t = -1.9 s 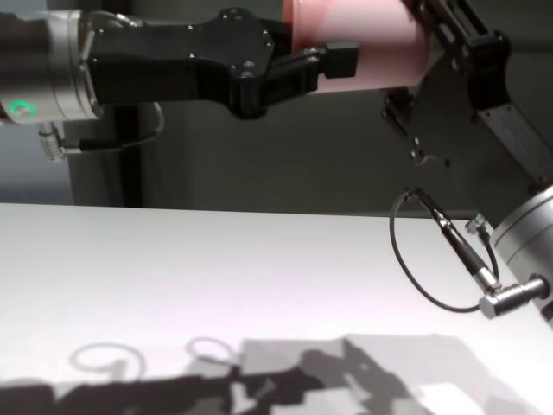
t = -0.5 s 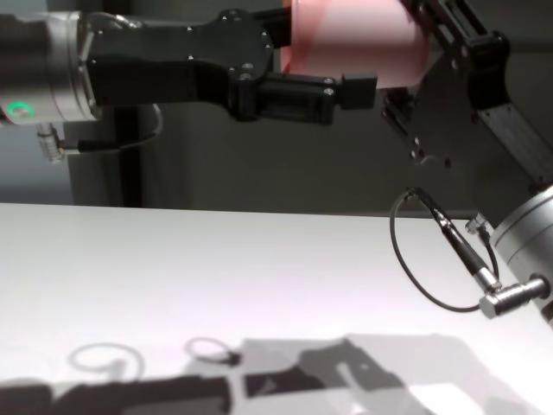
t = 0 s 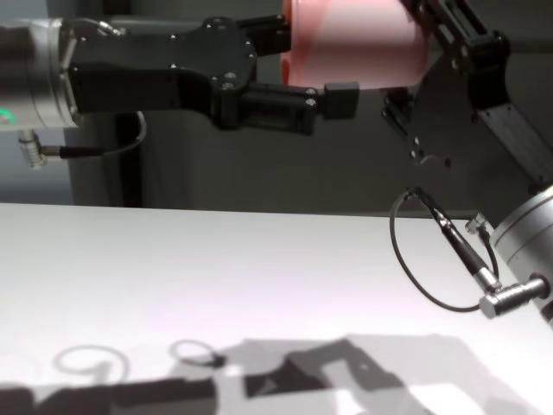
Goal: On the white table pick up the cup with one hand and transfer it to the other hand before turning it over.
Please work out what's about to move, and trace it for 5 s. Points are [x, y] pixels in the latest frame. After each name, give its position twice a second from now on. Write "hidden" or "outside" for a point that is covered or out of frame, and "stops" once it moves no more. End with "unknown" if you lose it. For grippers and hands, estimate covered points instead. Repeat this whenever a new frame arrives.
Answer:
pink plastic cup: [355, 42] [355, 42] [355, 42] [355, 42] [355, 42] [355, 42] [356, 42] [368, 49] [389, 74] [412, 103] [405, 143]
robot's left gripper: [329, 66] [285, 78] [197, 95] [150, 121] [141, 163] [128, 194] [129, 204] [130, 201] stops
robot's right gripper: [402, 45] [402, 45] [403, 45] [402, 45] [402, 45] [402, 45] [402, 45] [418, 46] [443, 48] [472, 67] [442, 118]

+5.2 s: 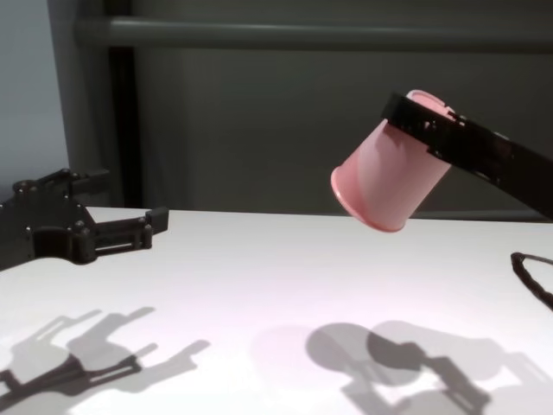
pink plastic cup: [394, 162] [397, 188] [377, 227] [354, 252] [343, 271] [345, 300] [345, 309] [344, 315] [343, 318] [345, 319] [348, 321]
robot's right gripper: [427, 132] [424, 157] [402, 197] [373, 219] [358, 237] [358, 265] [357, 271] [355, 281] stops

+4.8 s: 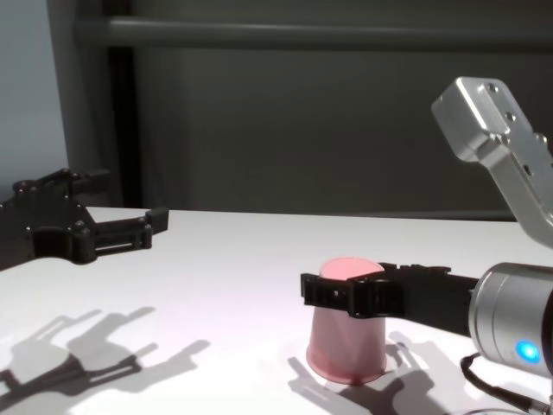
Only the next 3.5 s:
robot's right gripper: [355, 284] [355, 284] [341, 243] [351, 186] [428, 166] [475, 209] [489, 239] [503, 245]

